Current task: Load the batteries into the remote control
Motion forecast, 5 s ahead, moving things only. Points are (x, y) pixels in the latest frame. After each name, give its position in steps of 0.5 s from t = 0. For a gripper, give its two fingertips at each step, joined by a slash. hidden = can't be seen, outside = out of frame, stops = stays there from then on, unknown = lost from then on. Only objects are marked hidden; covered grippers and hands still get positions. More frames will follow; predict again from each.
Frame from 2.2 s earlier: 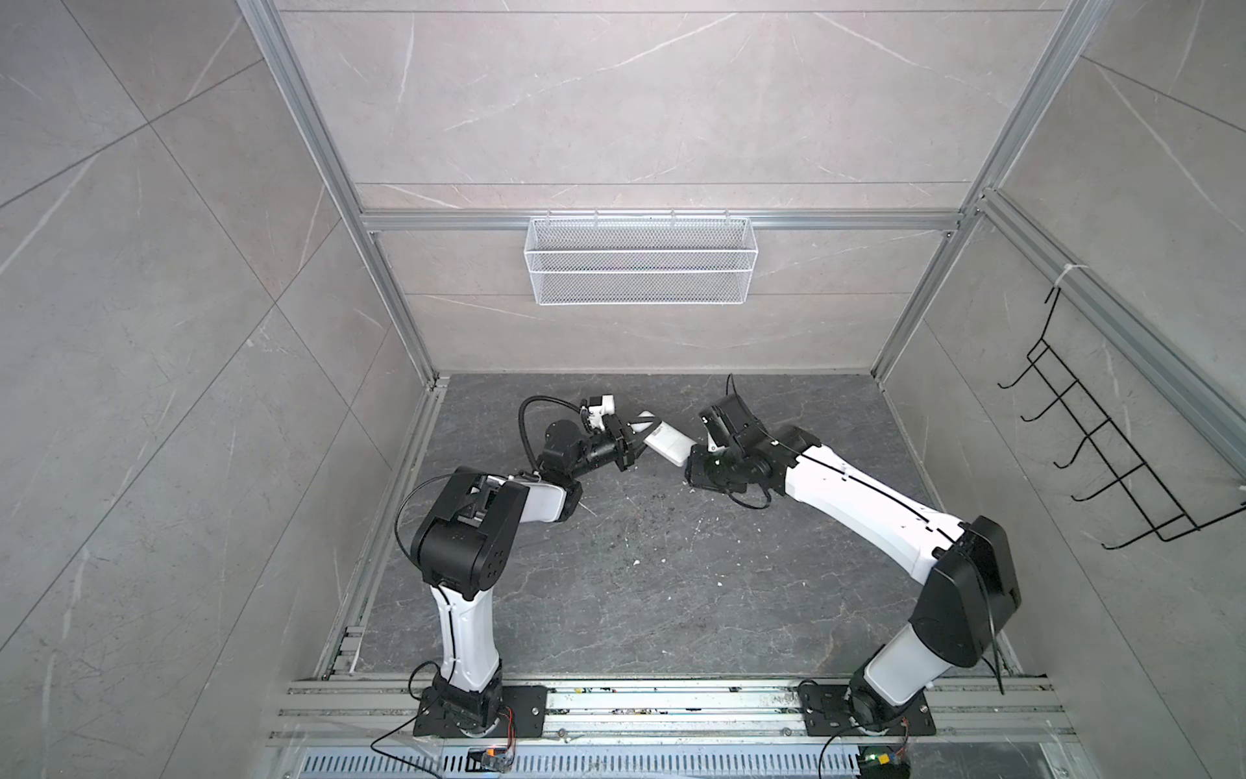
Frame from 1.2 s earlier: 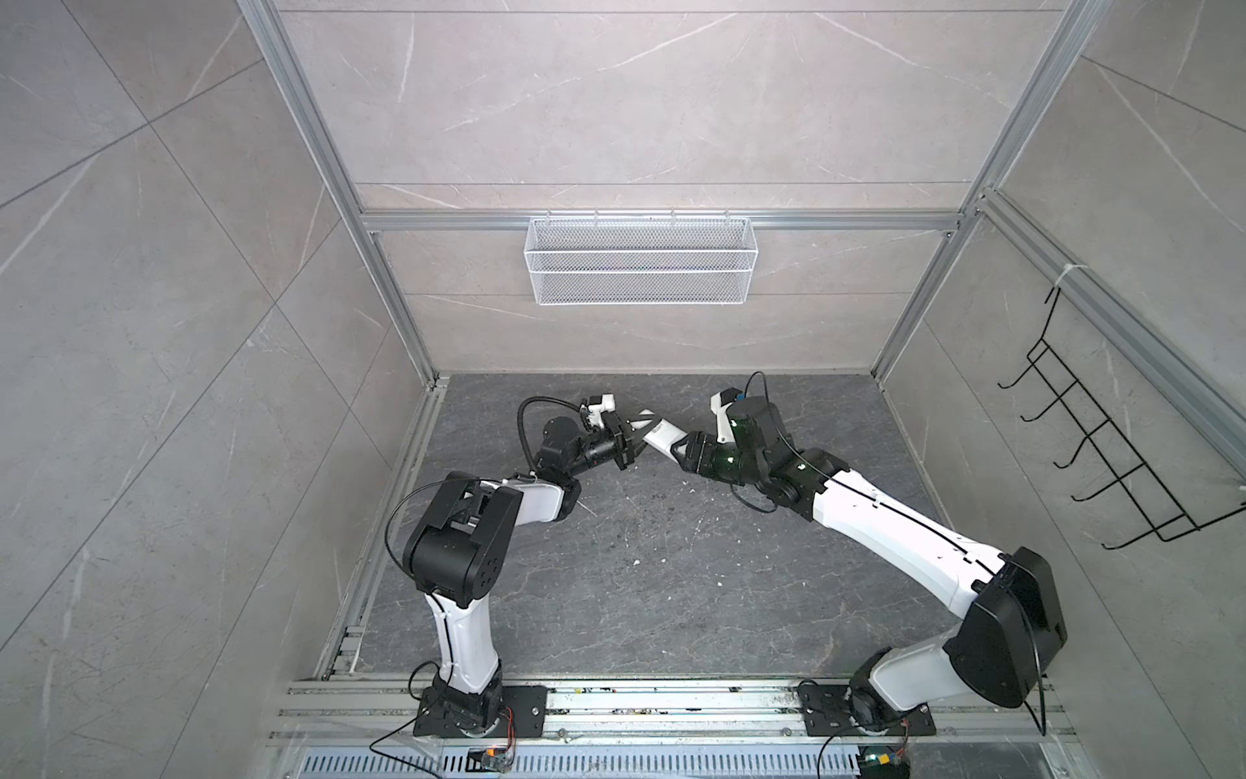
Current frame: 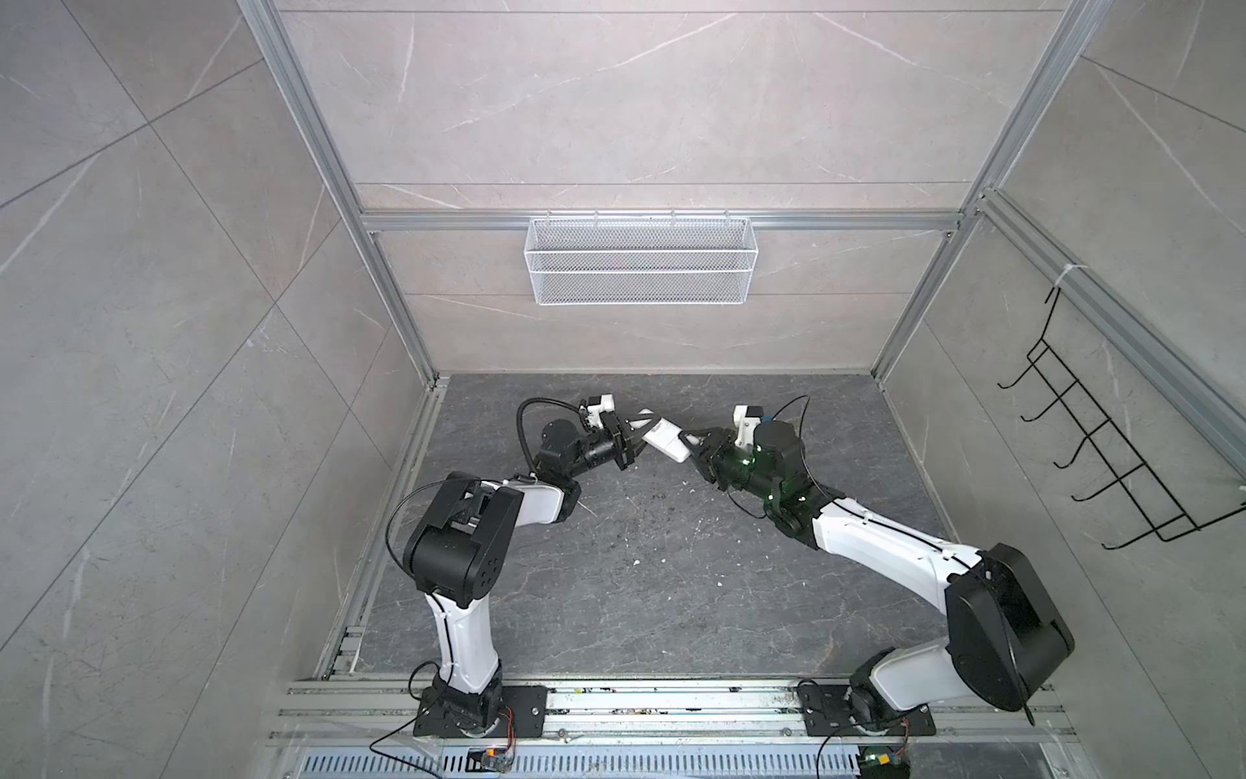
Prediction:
white remote control: (666, 438) (664, 442) (668, 440) (666, 454) (665, 467) (664, 481) (664, 481) (664, 481) (659, 467) (653, 450) (649, 443)
robot's left gripper: (660, 423)/(659, 417) (659, 430)/(657, 424) (662, 430)/(660, 424) (663, 432)/(662, 426) (663, 456)/(665, 450) (660, 469)/(663, 463) (660, 470)/(663, 465) (661, 469)/(664, 463) (619, 467)/(627, 431) (623, 437)/(625, 412) (638, 437)/(638, 412)
robot's right gripper: (679, 435)/(684, 445) (679, 435)/(681, 442) (680, 432)/(684, 442) (683, 426)/(717, 438) (667, 454)/(698, 451) (655, 471)/(685, 467) (649, 482)/(675, 478) (649, 482)/(669, 479) (660, 479)/(679, 481) (643, 444)/(653, 456) (640, 436)/(648, 449)

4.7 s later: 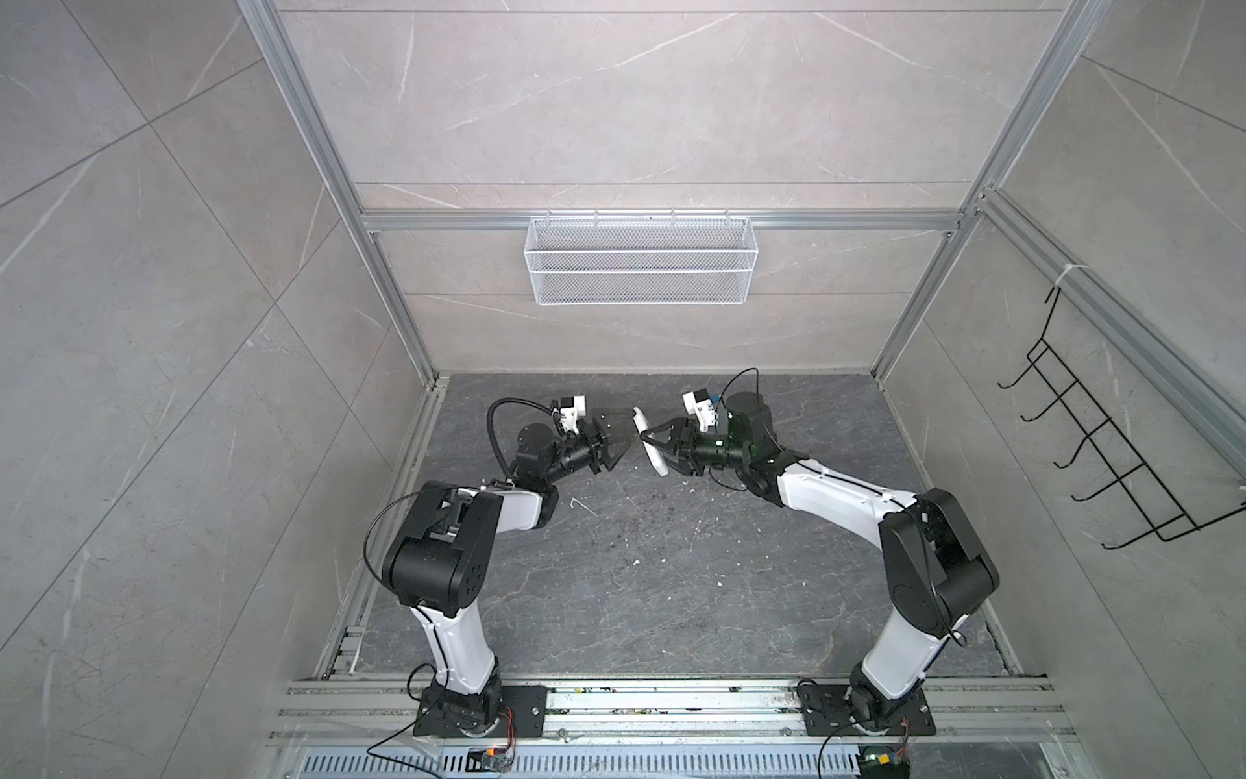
white remote control: (650, 442) (646, 444) (642, 448) (642, 452) (629, 485) (607, 503) (600, 511) stops
robot's left gripper: (632, 438)/(634, 413) (640, 430)/(639, 408) (643, 430)/(640, 412) (643, 433)/(640, 417) (626, 469)/(636, 454) (595, 484)/(618, 478) (578, 499)/(610, 496) (550, 458)/(597, 454) (492, 491)/(537, 478) (476, 473)/(523, 467) (477, 492)/(523, 487)
robot's right gripper: (641, 437)/(650, 450) (637, 438)/(645, 452) (632, 439)/(639, 453) (632, 441)/(644, 462) (671, 471)/(694, 488) (683, 494)/(709, 511) (692, 508)/(720, 525) (765, 451)/(813, 469) (809, 489)/(861, 499) (810, 474)/(858, 485) (792, 481)/(839, 485)

